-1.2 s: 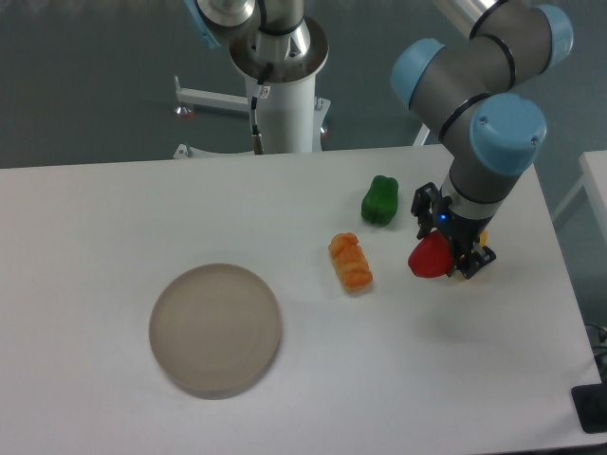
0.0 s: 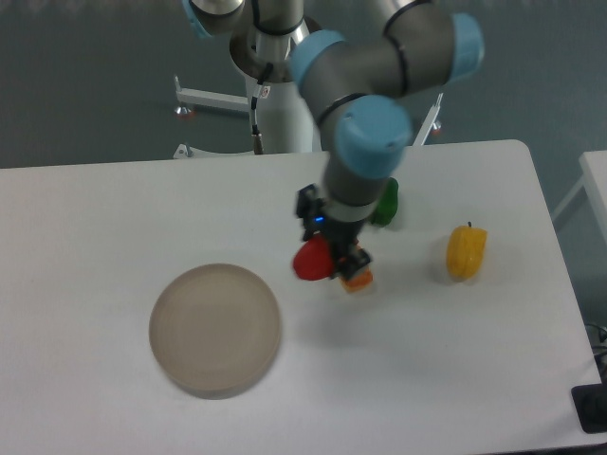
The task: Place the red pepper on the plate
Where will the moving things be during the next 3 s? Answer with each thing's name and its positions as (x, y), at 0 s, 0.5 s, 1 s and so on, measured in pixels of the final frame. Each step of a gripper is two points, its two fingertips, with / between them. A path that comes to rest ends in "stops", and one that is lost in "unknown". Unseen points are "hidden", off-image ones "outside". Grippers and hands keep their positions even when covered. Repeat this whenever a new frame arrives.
red pepper: (315, 259) (241, 286) (211, 312) (208, 321) stops
gripper: (329, 260)/(322, 251) (245, 285)/(237, 277) (224, 313)/(213, 301) (234, 336)/(200, 300) (338, 327)/(297, 293) (434, 305)/(396, 266) (458, 278)/(423, 238)

